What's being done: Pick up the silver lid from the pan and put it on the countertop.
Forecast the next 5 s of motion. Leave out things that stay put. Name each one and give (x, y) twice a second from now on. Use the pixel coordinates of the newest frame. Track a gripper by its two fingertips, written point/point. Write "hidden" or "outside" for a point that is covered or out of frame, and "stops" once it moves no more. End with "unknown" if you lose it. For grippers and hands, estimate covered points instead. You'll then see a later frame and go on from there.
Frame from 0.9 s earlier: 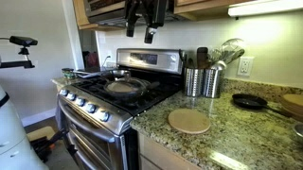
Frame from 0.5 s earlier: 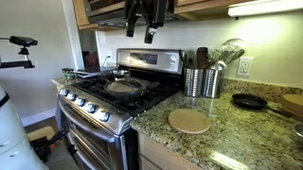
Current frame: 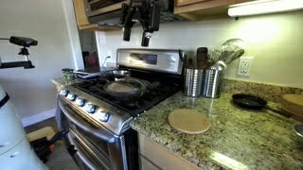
silver lid: (126, 86) (126, 86) (126, 86) (126, 86) (126, 86) (126, 86) (126, 86) (126, 86) (126, 86) (126, 83) (127, 77)
gripper: (145, 47)/(128, 42) (139, 54)/(122, 52) (136, 55)/(119, 54) (139, 55)/(122, 55) (135, 68)/(121, 67) (133, 68)/(119, 67) (133, 72)/(119, 71) (134, 75)/(121, 74) (133, 78)/(123, 77) (131, 78)/(125, 78) (131, 73)/(125, 72)

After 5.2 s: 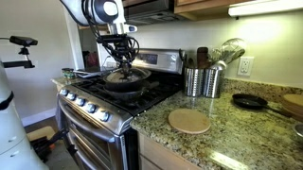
silver lid: (127, 75) (141, 71) (155, 68) (175, 72) (190, 89) (195, 103) (192, 112) (188, 119) (187, 122) stops
gripper: (130, 68)/(124, 68) (134, 58)/(128, 58) (154, 57)/(147, 57) (178, 62)/(170, 62) (195, 79)/(186, 78) (199, 94)/(191, 91) (196, 100)/(188, 97) (189, 111)/(182, 108) (189, 113)/(183, 109) (192, 113)/(180, 107) (190, 101)/(176, 96)

